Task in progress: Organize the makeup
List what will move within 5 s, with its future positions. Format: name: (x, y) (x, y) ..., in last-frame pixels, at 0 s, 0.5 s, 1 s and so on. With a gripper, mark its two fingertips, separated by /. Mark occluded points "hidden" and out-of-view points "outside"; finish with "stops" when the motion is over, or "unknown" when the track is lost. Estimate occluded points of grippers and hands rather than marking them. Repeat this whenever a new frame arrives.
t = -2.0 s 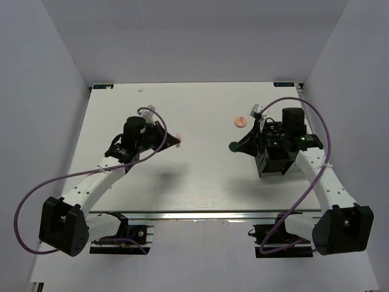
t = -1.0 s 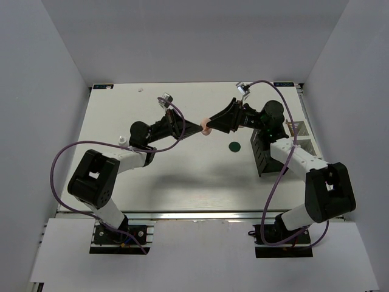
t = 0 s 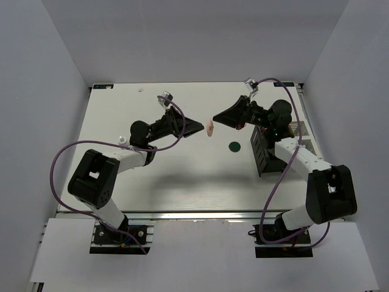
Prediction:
round peach makeup puff: (210, 128) (210, 163) (210, 164) (210, 161) (214, 148) (280, 128) (301, 143) (301, 150) (300, 152) hidden hidden
robot's left gripper: (204, 127)/(203, 125) (203, 126)/(203, 125) (178, 110)/(186, 110) (172, 125)/(181, 125) (173, 127)/(182, 127) (203, 134)/(211, 133) (211, 138)/(220, 139) (223, 136)/(231, 137) (231, 141)/(238, 142) (234, 144)/(237, 145) (234, 146)/(234, 146)
robot's right gripper: (212, 117)/(212, 117) (213, 119)/(216, 113) (208, 162)/(215, 147) (210, 165)/(216, 156) (214, 157)/(214, 157) (288, 125)/(288, 125) (306, 148)/(306, 148) (300, 150)/(313, 148) (301, 141)/(316, 137) (296, 136)/(311, 134) (292, 132)/(306, 130)

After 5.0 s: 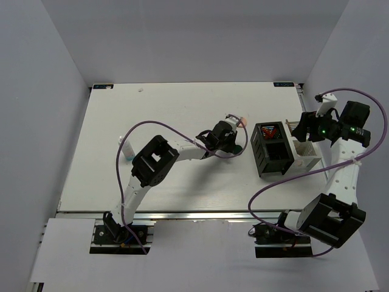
dark green round disc: (236, 150) (225, 150) (221, 150) (221, 150) (222, 149) (239, 133) (304, 141) hidden (298, 150) hidden hidden
robot's left gripper: (234, 146)/(234, 146) (219, 143)/(219, 143) (218, 135)/(218, 135) (187, 134)/(197, 133) (177, 136)/(188, 135) (188, 135)/(199, 135) (210, 126)/(221, 126) (220, 124)/(230, 123) (217, 125)/(227, 124) (194, 110)/(205, 111) (182, 125)/(195, 124)
robot's right gripper: (293, 132)/(306, 130) (262, 146)/(271, 137) (234, 149)/(244, 140) (217, 153)/(229, 143) (221, 150)/(224, 147) (238, 121)/(238, 121) (305, 139)/(305, 139) (296, 150)/(305, 149) (283, 123)/(296, 114) (231, 115)/(242, 109) (236, 123)/(245, 118)

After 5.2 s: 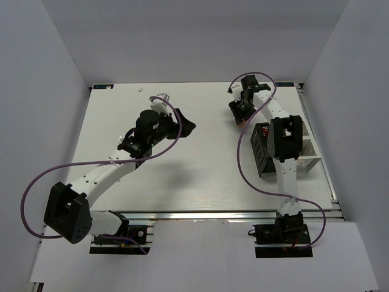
round peach makeup puff with ribbon: (241, 122) (240, 121) (243, 91) (304, 130) hidden (301, 155) (300, 155) (300, 155) (300, 155) (300, 155) hidden
white bottle with blue base: (126, 148) (126, 148) hidden hidden (126, 148) (126, 148) (126, 148) (126, 149) (125, 149) (127, 152) (171, 129)
robot's left gripper: (182, 125)/(195, 125) (180, 126)/(193, 125) (179, 125)/(192, 124) (154, 105)/(172, 101) (140, 111)/(158, 105) (141, 99)/(141, 99) (119, 93)/(135, 87) (111, 98)/(126, 91) (112, 101)/(127, 93) stops
robot's right gripper: (238, 124)/(245, 120) (241, 124)/(242, 124) (241, 96)/(241, 96) (308, 131)/(308, 131) (298, 155)/(304, 153) (299, 131)/(310, 124) (175, 159)/(179, 143) (141, 155)/(145, 141) (122, 157)/(126, 142) (116, 150)/(120, 141) (148, 143)/(149, 134)

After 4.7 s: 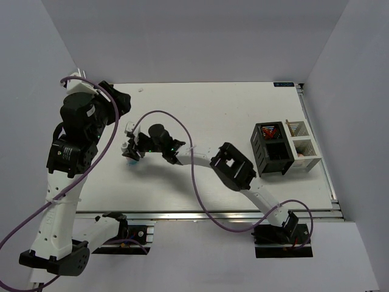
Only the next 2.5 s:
white bottle with blue base: (129, 153) (214, 106) (257, 133) (276, 148) (277, 152) (277, 154)
robot's left gripper: (113, 103)/(127, 95) (125, 102)/(139, 95) (150, 104)/(162, 98) (154, 108)/(167, 103) (153, 110)/(167, 104) (156, 107)/(170, 103)
robot's right gripper: (123, 152)/(126, 143) (207, 107)/(211, 96) (268, 138)/(277, 132) (269, 144)/(277, 139) (266, 147)/(280, 139) (279, 99)/(299, 93)

